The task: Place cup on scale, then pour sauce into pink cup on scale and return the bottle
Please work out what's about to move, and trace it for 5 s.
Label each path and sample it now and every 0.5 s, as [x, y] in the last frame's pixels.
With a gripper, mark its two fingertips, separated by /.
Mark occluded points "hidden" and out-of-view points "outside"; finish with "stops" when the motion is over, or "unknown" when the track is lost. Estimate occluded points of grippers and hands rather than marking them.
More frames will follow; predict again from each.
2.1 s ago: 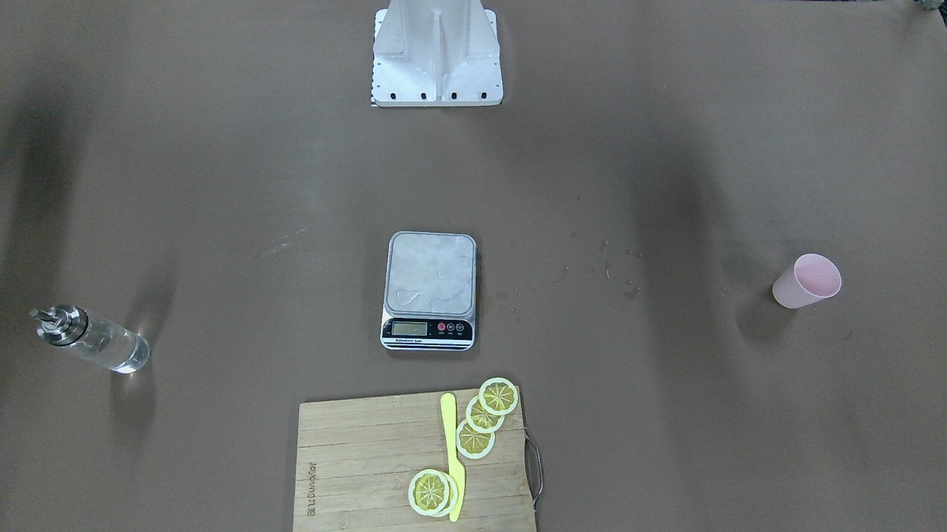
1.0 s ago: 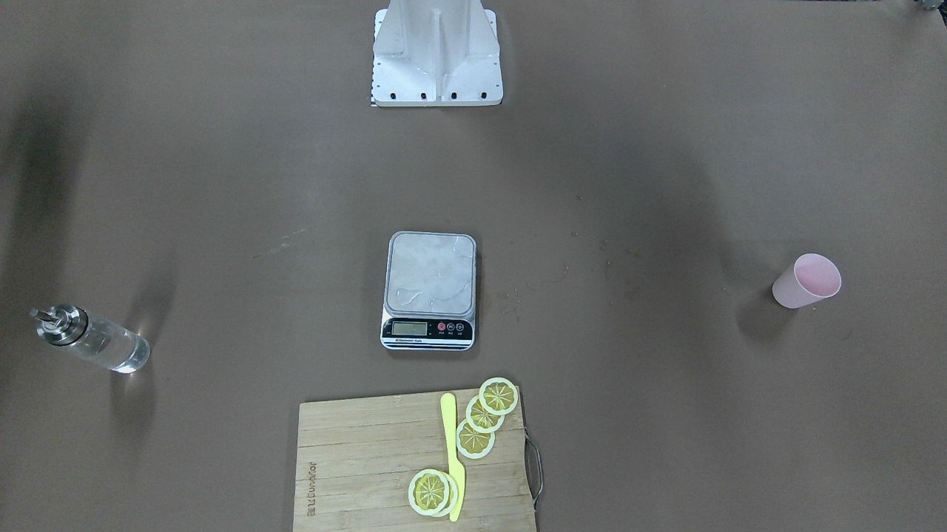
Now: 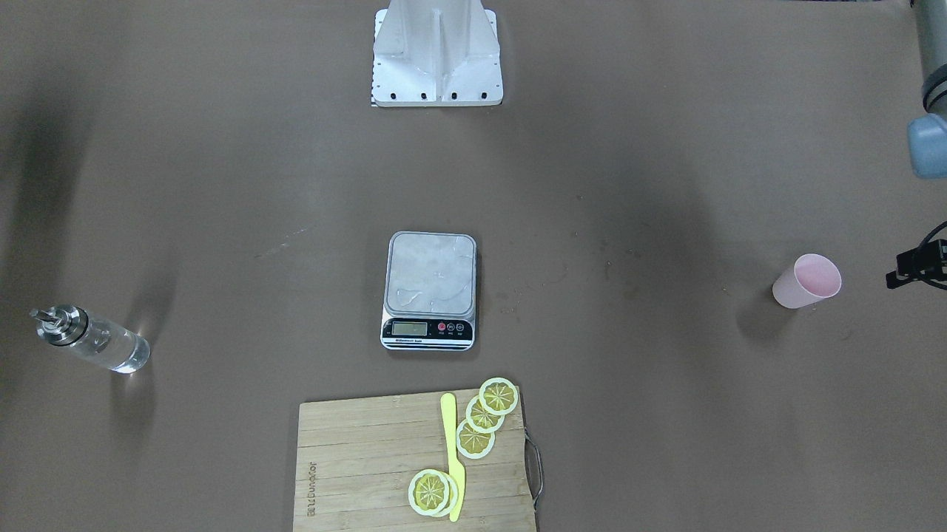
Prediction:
pink plastic cup: [806, 281] [806, 281] [806, 281] [806, 281] [806, 281] [806, 281] [806, 281] [789, 288] [750, 302] [702, 310] [612, 283]
robot's left gripper: outside/[893, 282] [907, 305]/[852, 292] [896, 304]/[842, 290] [890, 300]/[837, 286] [872, 295]/[821, 280] [864, 293]/[815, 278] [851, 292]/[815, 281] [826, 288]/[824, 288] [802, 308]/[800, 308] [724, 314]/[722, 313] [625, 274]/[624, 274]

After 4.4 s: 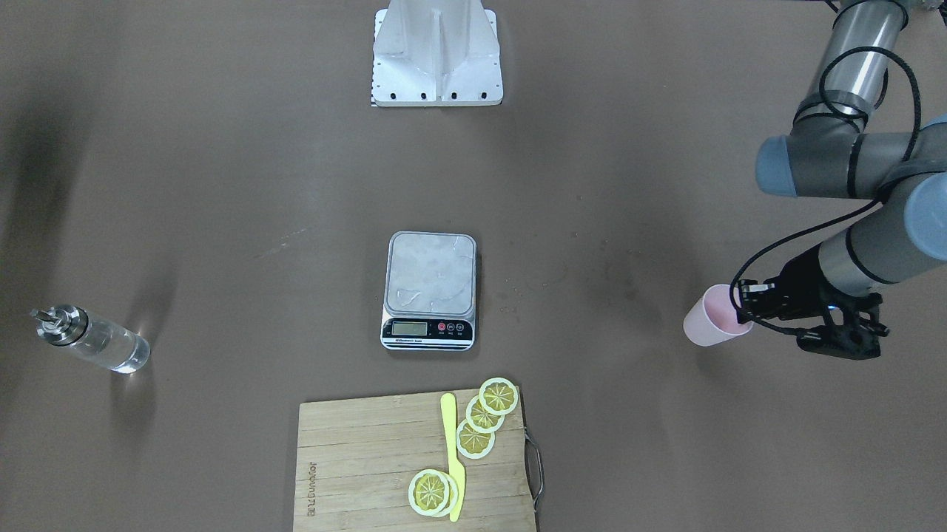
pink plastic cup: [718, 315] [628, 287] [538, 260] [498, 262] [458, 264] [433, 264] [430, 262] stops
robot's left gripper: [742, 318]/[741, 317] [641, 279]/[639, 279] [564, 259]/[562, 259] [501, 259]/[499, 259] [470, 262]/[468, 262] [463, 265]/[461, 265] [460, 266]/[459, 266] [453, 260]/[451, 260] [459, 257]/[440, 257] [475, 249]/[419, 247] [491, 244]/[432, 241]
robot's right gripper: outside outside outside outside [16, 293]/outside [23, 297]/outside stops

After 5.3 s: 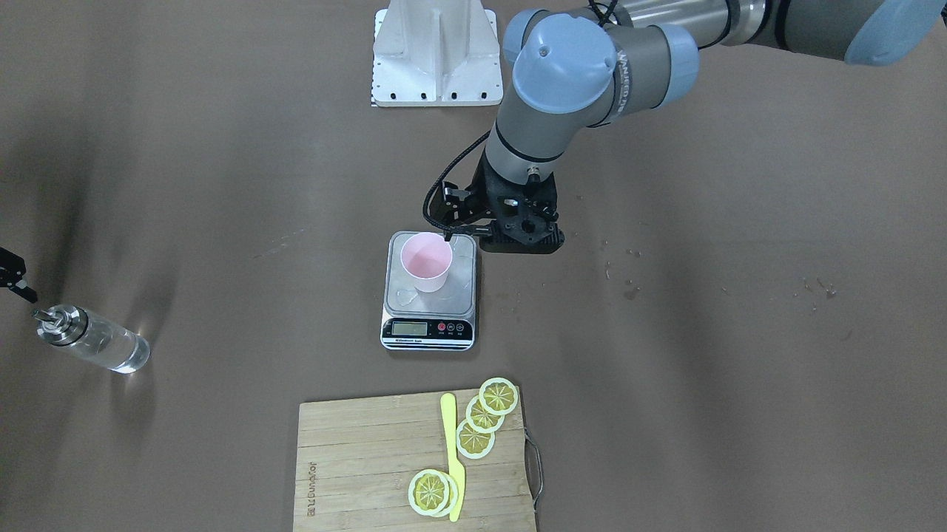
robot's left gripper: [510, 237]/[450, 234] [554, 235]/[495, 231] [563, 235]/[504, 231] stops
robot's right gripper: [34, 300]/outside [64, 297]/[7, 339] [72, 296]/[17, 338] [85, 297]/[31, 339] [96, 297]/[44, 338] [107, 301]/[54, 343] [114, 307]/[60, 349] [118, 310]/[63, 352] [120, 316]/[64, 358] [120, 322]/[65, 362] [123, 330]/[80, 362]

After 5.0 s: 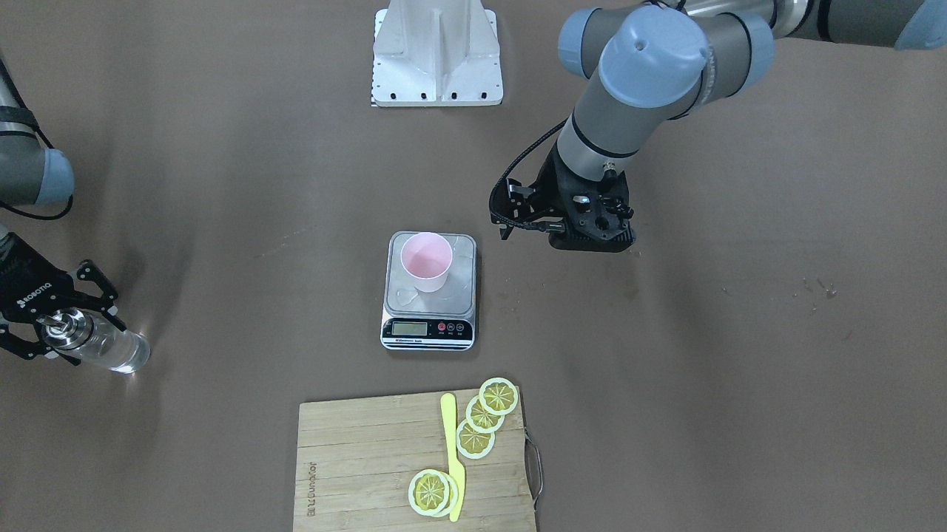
clear glass bottle with metal spout: [96, 340] [99, 341] [127, 344] [157, 339] [186, 322] [205, 304] [214, 282] [236, 284] [263, 295] [285, 306] [280, 315]
robot's left gripper: [565, 237]/[506, 233] [565, 237]/[506, 232] [589, 241]/[529, 235] [677, 251]/[616, 241] [796, 261]/[732, 248] [884, 256]/[821, 243] [916, 255]/[856, 244] [944, 251]/[887, 241] outside/[896, 245] stops
robot's right gripper: [123, 330]/[80, 362] [124, 332]/[84, 361] [145, 334]/[106, 362] [181, 343]/[141, 372] [217, 331]/[175, 357] [233, 283]/[191, 308] [240, 267]/[201, 292] [257, 282]/[223, 306] [294, 289]/[265, 314] [310, 298]/[282, 323] [313, 308]/[286, 334]

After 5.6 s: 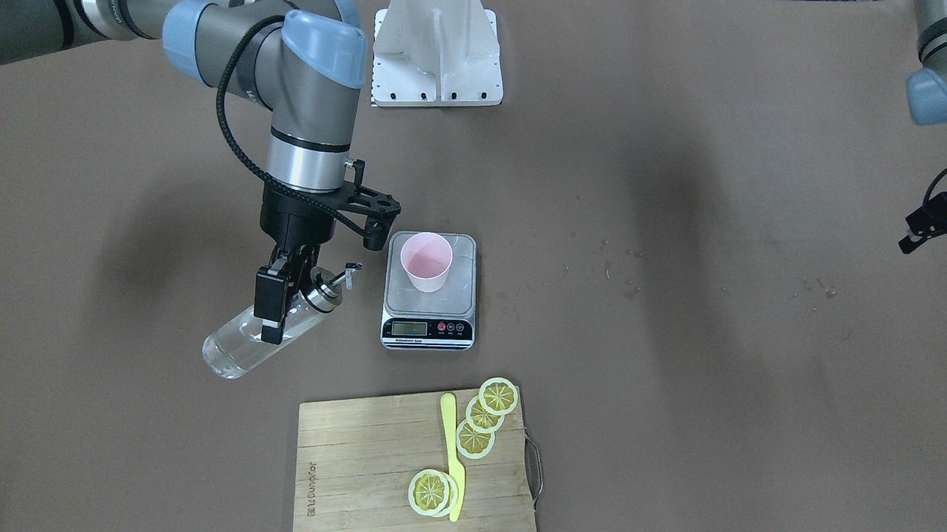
clear glass bottle with metal spout: [274, 325] [282, 318] [289, 311] [300, 302] [307, 297] stops
robot's left gripper: outside/[905, 250] outside/[941, 247] outside outside outside stops
robot's right gripper: [292, 315]/[274, 342] [297, 309]/[288, 334] [301, 303]/[296, 327] [313, 293]/[313, 314] [319, 287]/[322, 307] [322, 282]/[327, 301] [323, 286]/[329, 305] [317, 288]/[326, 306] [319, 287]/[329, 303] stops

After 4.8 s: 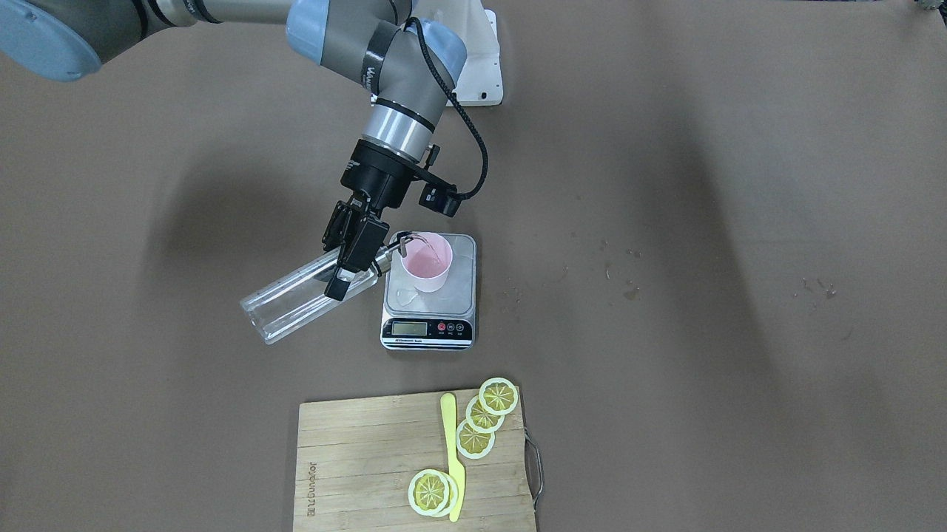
clear glass bottle with metal spout: [314, 293] [302, 309] [290, 325] [268, 342] [215, 353] [176, 356] [127, 365] [81, 372] [53, 366] [35, 369] [28, 381]
robot's right gripper: [322, 286]/[333, 300] [332, 296]/[335, 312] [323, 317]/[309, 338] [291, 334]/[263, 360] [235, 347]/[195, 375] [202, 357]/[155, 385] [156, 372]/[102, 400] [113, 367]/[60, 389] [79, 357]/[27, 377] [53, 371]/[1, 391] [53, 379]/[2, 399]

